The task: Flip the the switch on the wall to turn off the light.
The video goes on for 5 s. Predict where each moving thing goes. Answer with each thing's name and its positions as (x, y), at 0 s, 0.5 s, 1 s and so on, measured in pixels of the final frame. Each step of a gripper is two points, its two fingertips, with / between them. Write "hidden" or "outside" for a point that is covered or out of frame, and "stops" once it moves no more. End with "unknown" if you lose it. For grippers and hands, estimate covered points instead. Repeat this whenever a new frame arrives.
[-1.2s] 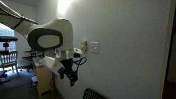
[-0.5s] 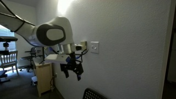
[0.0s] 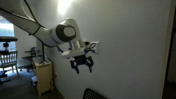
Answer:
black two-finger gripper: (91, 72)/(78, 74) (92, 70)/(80, 73) (90, 60)/(80, 66) (88, 53)/(79, 60) (87, 51)/(79, 58) (89, 48)/(83, 55) (91, 44)/(87, 51) (92, 44)/(88, 51) (92, 46)/(87, 52) (93, 48)/(87, 54) (91, 48)/(84, 53)

